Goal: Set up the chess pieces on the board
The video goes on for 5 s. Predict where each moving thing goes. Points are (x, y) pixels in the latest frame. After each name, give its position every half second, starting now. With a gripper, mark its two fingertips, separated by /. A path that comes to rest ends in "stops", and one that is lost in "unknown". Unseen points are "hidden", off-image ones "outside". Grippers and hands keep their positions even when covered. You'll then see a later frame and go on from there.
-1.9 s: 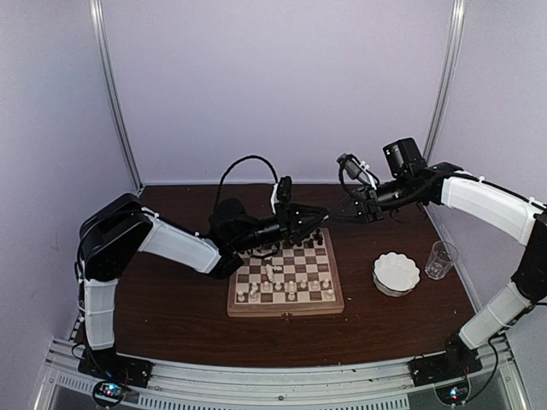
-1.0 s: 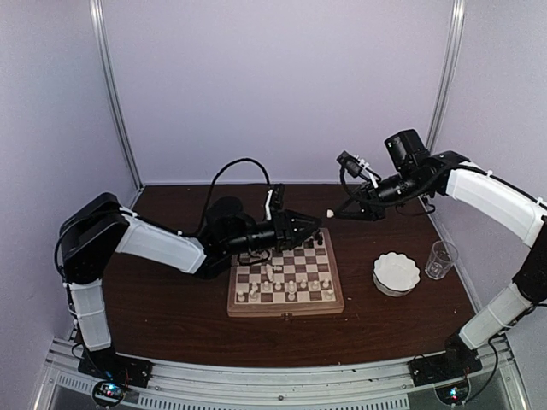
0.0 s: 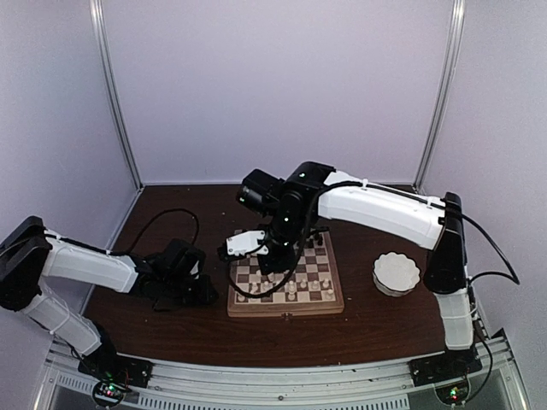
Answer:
wooden chessboard: (285, 272) (295, 272) stops
white pawn: (271, 276) hidden hidden hidden hidden hidden hidden hidden (259, 289) stops
white knight: (270, 273) (281, 273) stops
robot's left gripper: (211, 297)/(218, 296) (239, 300)/(244, 300) (207, 273)/(214, 272) (185, 284)/(193, 283) (184, 287)/(192, 286) (184, 288)/(193, 286) (185, 289)/(193, 287) (187, 290)/(195, 289) (194, 275)/(203, 275) (232, 259)/(239, 261) (256, 274)/(260, 276)
robot's right gripper: (266, 271)/(266, 267) (268, 268)/(267, 265) (265, 281)/(263, 278) (264, 284)/(262, 281) (261, 285)/(259, 282) (262, 287)/(260, 284) (264, 290)/(258, 281) (262, 290)/(255, 280) (259, 271)/(252, 259) (297, 240)/(296, 228) (325, 248)/(327, 236)

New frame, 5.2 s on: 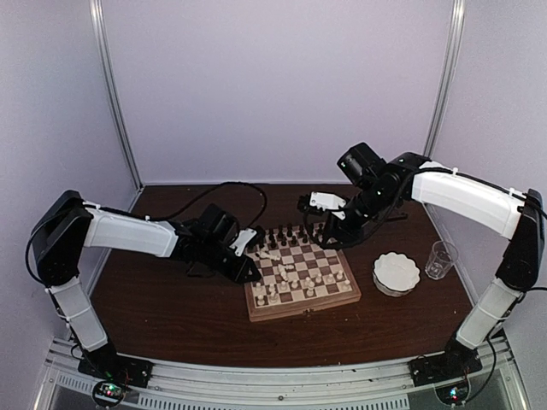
white knight: (283, 273) (283, 273) (283, 273) (283, 273) (283, 273) (283, 273) (283, 273) (284, 269) (282, 237) (280, 223) (278, 218)
white bishop: (287, 267) (287, 267) (287, 267) (287, 267) (287, 267) (287, 267) (287, 267) (287, 262) (285, 230) (284, 215) (283, 209)
robot's left gripper: (256, 276)/(260, 278) (257, 278)/(260, 279) (259, 279)/(262, 281) (251, 274)/(256, 277) (227, 233)/(244, 241) (221, 233)/(238, 239) (218, 232)/(234, 238) (227, 241)/(243, 244) (251, 234)/(264, 234) (266, 232)/(273, 240) (279, 220)/(283, 228)
robot's right gripper: (323, 247)/(325, 235) (321, 247)/(323, 235) (321, 247)/(322, 235) (316, 255)/(317, 245) (297, 262)/(298, 254) (295, 270)/(295, 262) (288, 269)/(288, 264) (293, 262)/(293, 259) (291, 236)/(292, 233) (292, 216)/(293, 214) (291, 215)/(291, 213)

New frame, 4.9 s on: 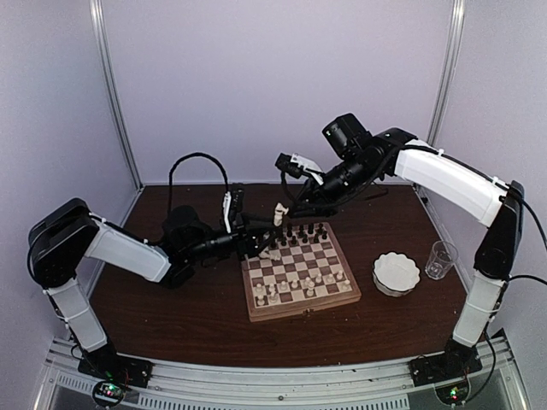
white knight: (278, 218) (278, 217) (269, 216) (246, 218) (238, 226) (236, 230) (235, 232) (235, 234) (238, 234) (243, 232) (248, 234)
white bishop: (283, 209) (285, 208) (299, 212) (322, 222) hidden hidden hidden hidden hidden (334, 288) (334, 288)
robot's left gripper: (277, 222)/(281, 230) (283, 222)/(284, 224) (277, 222)/(279, 223) (246, 225)/(249, 226) (240, 233)/(243, 235) (238, 237)/(241, 238) (238, 241)/(240, 243) (238, 241)/(240, 243) (239, 244)/(242, 246) (244, 240)/(246, 241) (251, 242)/(253, 244)
robot's right gripper: (291, 215)/(291, 213) (290, 215)/(291, 213) (304, 213)/(304, 211) (344, 247)/(343, 244) (353, 277)/(350, 274) (346, 286)/(343, 283) (343, 283)/(340, 280) (342, 284)/(337, 278) (344, 284)/(337, 277) (354, 268)/(347, 255) (342, 275)/(341, 265)

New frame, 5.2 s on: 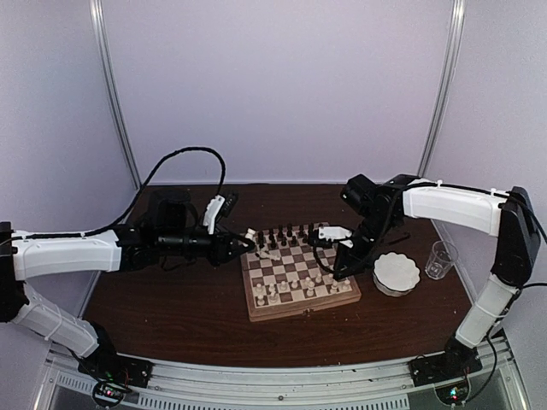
white knight: (250, 235) (251, 237) (251, 237) (252, 237) (252, 237) (253, 237) (254, 238) (274, 244) (310, 254) (315, 260) (316, 258)
white bishop: (334, 288) (334, 288) (334, 288) (334, 288) hidden hidden hidden (322, 289) stops
robot's left gripper: (251, 244)/(253, 246) (252, 246)/(254, 247) (252, 246)/(254, 247) (253, 246)/(255, 247) (254, 245)/(256, 247) (255, 247)/(257, 248) (255, 247)/(257, 248) (271, 250)/(273, 252) (311, 268)/(311, 270) (314, 271)/(315, 273) (317, 268)/(318, 270)
robot's right gripper: (336, 279)/(336, 270) (332, 284)/(333, 275) (332, 287)/(332, 283) (328, 288)/(328, 285) (324, 287)/(324, 284) (322, 288)/(322, 285) (320, 289)/(320, 283) (327, 260)/(327, 247) (331, 247)/(328, 229) (325, 263)/(320, 250) (322, 259)/(319, 254)

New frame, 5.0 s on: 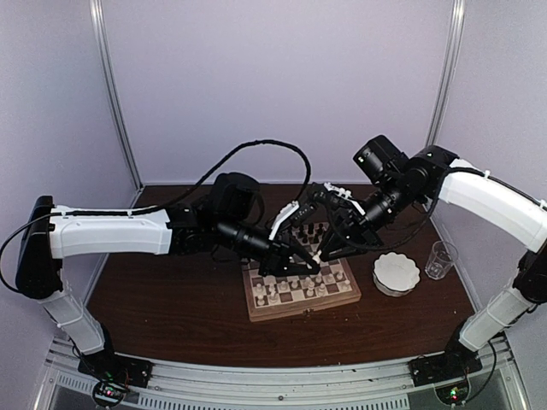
white knight: (316, 258) (317, 241) (322, 213) (322, 211) (324, 211) (326, 212) (322, 209) (302, 240) (287, 283) (290, 295) (316, 278)
robot's left gripper: (317, 268)/(318, 270) (310, 262)/(316, 272) (309, 230)/(319, 237) (311, 214)/(316, 215) (319, 210)/(321, 209) (319, 210)/(320, 210) (320, 200)/(321, 200) (296, 236)/(298, 237) (283, 280)/(285, 283) (288, 292)/(290, 295) (325, 266)/(326, 268)
robot's right gripper: (322, 259)/(319, 254) (325, 233)/(324, 231) (329, 207)/(329, 207) (330, 208)/(329, 208) (330, 209)/(329, 209) (330, 208)/(329, 208) (368, 209)/(369, 202) (375, 229)/(380, 219) stops

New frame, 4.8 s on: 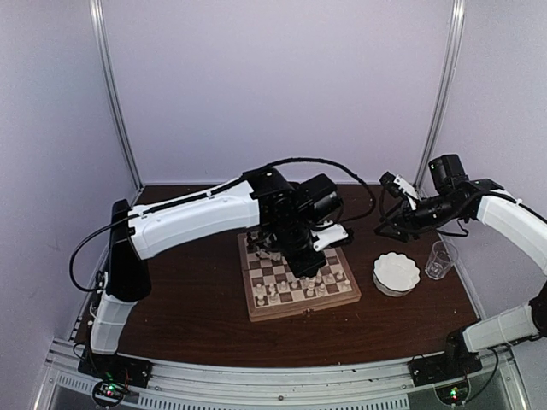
white knight: (310, 278) (329, 278) (338, 284) (336, 285) stops
robot's left gripper: (311, 274)/(312, 276) (334, 272)/(335, 275) (341, 278)/(343, 280) (339, 279)/(340, 282) (332, 284)/(334, 286) (331, 284)/(332, 287) (332, 281)/(333, 284) (331, 282)/(332, 284) stops

